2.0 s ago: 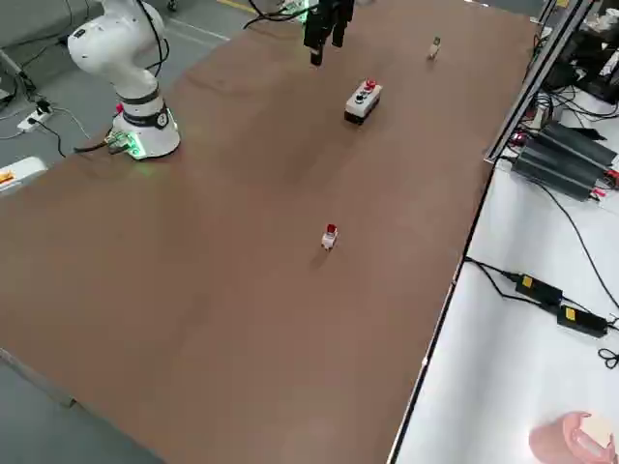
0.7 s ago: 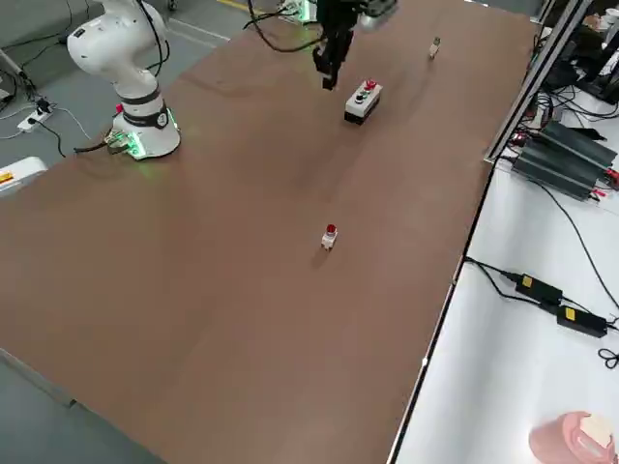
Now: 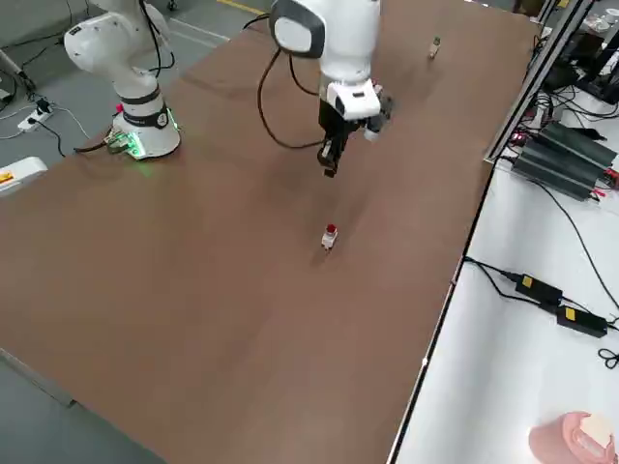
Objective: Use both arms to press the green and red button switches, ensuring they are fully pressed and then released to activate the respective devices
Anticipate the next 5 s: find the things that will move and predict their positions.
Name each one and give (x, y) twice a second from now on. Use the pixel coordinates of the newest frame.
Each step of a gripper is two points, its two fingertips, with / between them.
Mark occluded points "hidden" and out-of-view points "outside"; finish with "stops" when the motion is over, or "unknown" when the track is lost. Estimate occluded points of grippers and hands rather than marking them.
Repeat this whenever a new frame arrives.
robot's left gripper: outside (447, 5)/(447, 5) (443, 18)/(443, 18) (442, 29)/(442, 29) (441, 30)/(441, 30) (440, 32)/(440, 31) stops
robot's right gripper: (330, 174)/(332, 171) (333, 204)/(334, 201) (332, 213)/(334, 210) (330, 222)/(332, 219) (329, 227)/(331, 224) stops

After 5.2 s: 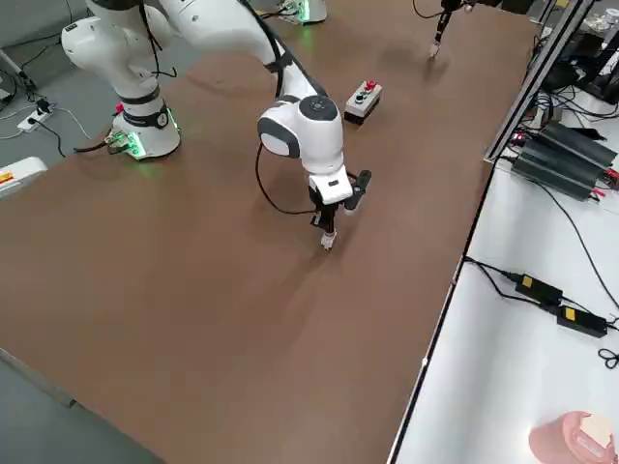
robot's left gripper: (439, 35)/(439, 35) (439, 35)/(439, 34) (440, 30)/(440, 30) (448, 9)/(449, 7) outside outside outside outside outside stops
robot's right gripper: (328, 230)/(329, 227) (325, 229)/(327, 226) (325, 229)/(327, 226) (325, 229)/(327, 226) (326, 229)/(327, 226) (326, 229)/(328, 226) (326, 230)/(328, 227) (326, 227)/(328, 224) (332, 209)/(340, 199) (321, 192)/(340, 171) (305, 129)/(328, 112)

